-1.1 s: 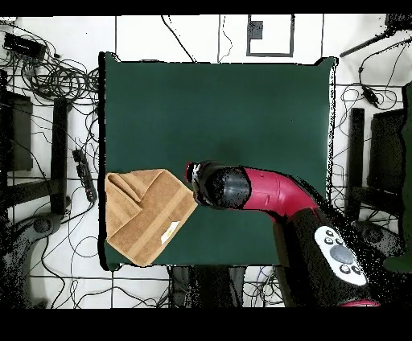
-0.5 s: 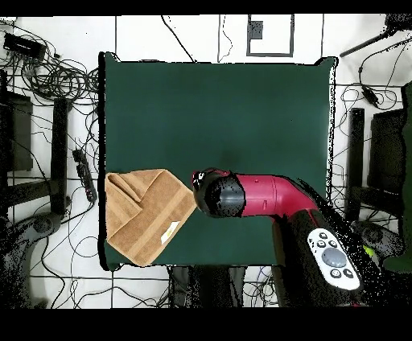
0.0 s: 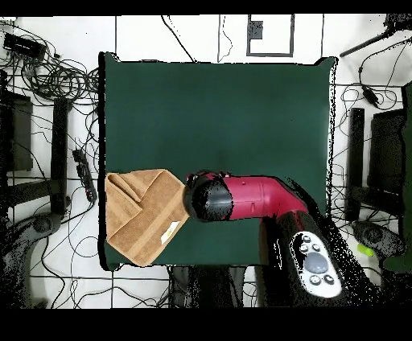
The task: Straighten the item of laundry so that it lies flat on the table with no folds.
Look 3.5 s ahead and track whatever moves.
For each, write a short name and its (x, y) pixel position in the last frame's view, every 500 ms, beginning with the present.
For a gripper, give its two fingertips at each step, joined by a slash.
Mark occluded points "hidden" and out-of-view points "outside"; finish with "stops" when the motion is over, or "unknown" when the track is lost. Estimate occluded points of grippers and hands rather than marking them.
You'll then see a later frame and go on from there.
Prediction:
gripper: (203, 177)/(216, 176) (171, 167)/(185, 166) (162, 144)/(175, 144) (171, 132)/(184, 134) (153, 128)/(167, 131) (138, 138)/(153, 141) (142, 153)/(156, 156) (140, 150)/(154, 152)

